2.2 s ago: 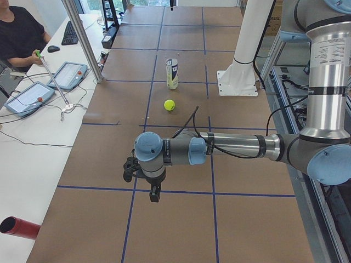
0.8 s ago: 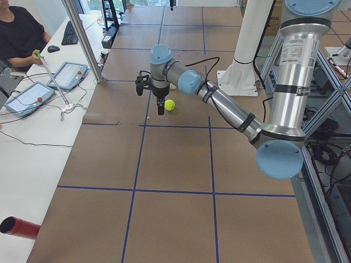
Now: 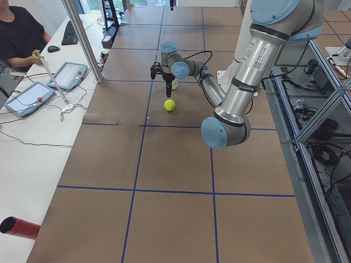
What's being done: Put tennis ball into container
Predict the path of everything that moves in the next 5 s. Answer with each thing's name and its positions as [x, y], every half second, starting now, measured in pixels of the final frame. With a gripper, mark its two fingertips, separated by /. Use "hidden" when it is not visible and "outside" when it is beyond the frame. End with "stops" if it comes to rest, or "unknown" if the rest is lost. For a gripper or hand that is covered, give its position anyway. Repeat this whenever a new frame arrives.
yellow tennis ball: [169, 105] [169, 105] [169, 105] [169, 105] [169, 105] [171, 99] [173, 90] [172, 72] [171, 54] stops
robot's left gripper: [169, 97]/[170, 87] [168, 104]/[169, 94] [167, 106]/[168, 97] [167, 109]/[168, 99] [167, 111]/[168, 102] [168, 106]/[169, 100] [168, 91]/[168, 85] [169, 66]/[169, 60] [167, 60]/[167, 54] stops

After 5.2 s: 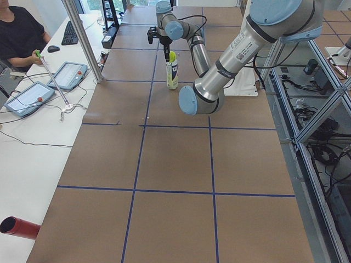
yellow tennis ball: [171, 56] [171, 59] [172, 62] stops
robot's left gripper: [168, 62]/[168, 56] [168, 62]/[168, 52] [170, 63]/[170, 53] [153, 78]/[155, 67] [129, 121]/[137, 108] [120, 171]/[130, 154] [130, 201]/[137, 181] [136, 206]/[142, 186] [141, 200]/[146, 180] [144, 198]/[148, 178] [146, 198]/[150, 178]

